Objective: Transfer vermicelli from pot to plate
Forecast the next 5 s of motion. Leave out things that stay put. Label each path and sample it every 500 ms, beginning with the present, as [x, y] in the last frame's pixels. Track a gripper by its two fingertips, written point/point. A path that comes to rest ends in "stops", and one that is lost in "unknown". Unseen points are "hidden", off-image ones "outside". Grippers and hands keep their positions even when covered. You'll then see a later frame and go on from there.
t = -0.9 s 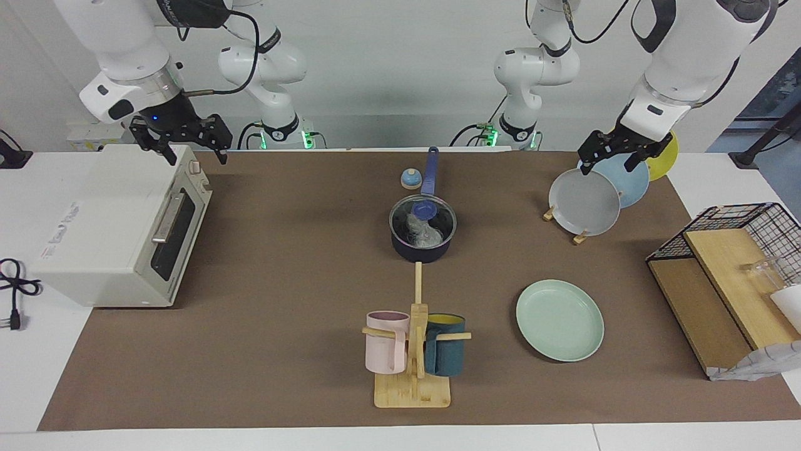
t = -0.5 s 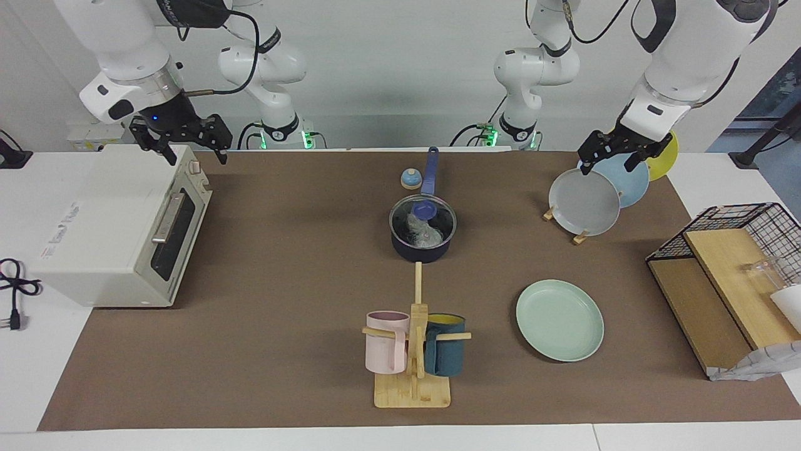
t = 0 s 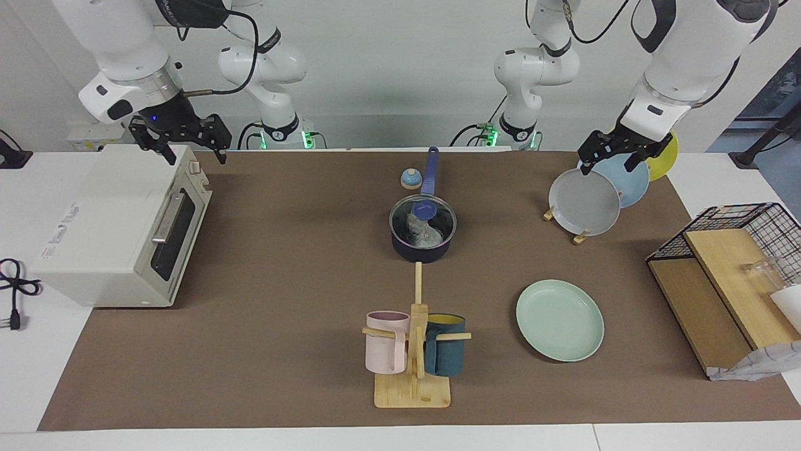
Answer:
glass lid with blue knob: [423, 222] [423, 222] [423, 222] [423, 222] [423, 222] [423, 222] [423, 222] [423, 222] [405, 218] [328, 242] [265, 264]
robot's left gripper: [587, 171]/[628, 168] [587, 171]/[628, 168] [587, 171]/[628, 168] [587, 171]/[628, 168] [587, 171]/[628, 168] [587, 171]/[628, 168] [587, 171]/[628, 168] [587, 171]/[628, 168] [586, 171]/[627, 168] [534, 175]/[575, 174] [441, 195]/[478, 194]
robot's right gripper: [176, 162]/[222, 161] [224, 164]/[271, 161] [343, 183]/[384, 183] [398, 199]/[437, 197] [414, 212]/[449, 211] [411, 214]/[444, 212] [413, 213]/[440, 212] [413, 215]/[437, 213] [396, 206]/[422, 205] [305, 235]/[334, 231] [233, 268]/[261, 261]

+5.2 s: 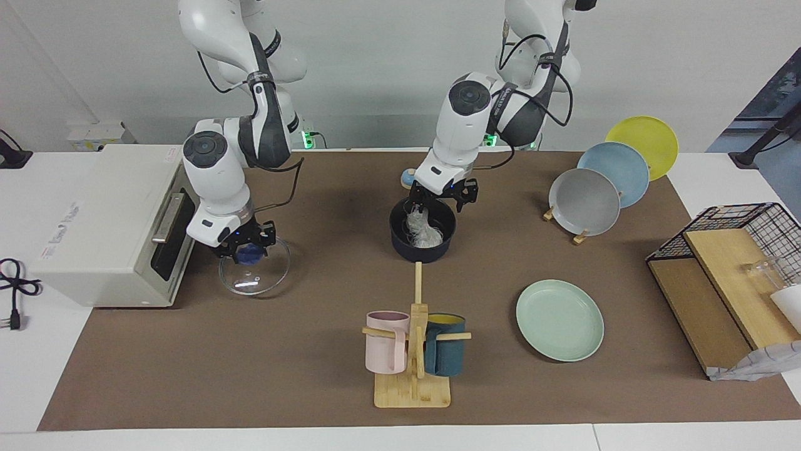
white vermicelli bundle: [424, 229] [424, 230] [424, 232] [426, 231] [442, 224] [509, 226] [567, 270] [572, 312] [568, 325] stops
robot's left gripper: [422, 212]/[457, 210] [412, 224]/[445, 222] [403, 230]/[434, 227] [413, 233]/[424, 232] [432, 215]/[440, 213] [504, 204]/[513, 203] [574, 257]/[583, 256] [567, 304]/[575, 303] [562, 314]/[571, 314] [568, 297]/[602, 295] [596, 208]/[635, 204]
robot's right gripper: [238, 261]/[264, 255] [239, 262]/[264, 257] [233, 266]/[258, 261] [216, 257]/[254, 249] [178, 190]/[225, 186] [178, 170]/[224, 167] [177, 176]/[223, 172] [170, 175]/[216, 172] [169, 173]/[215, 171] [166, 170]/[213, 168] [164, 167]/[211, 165]

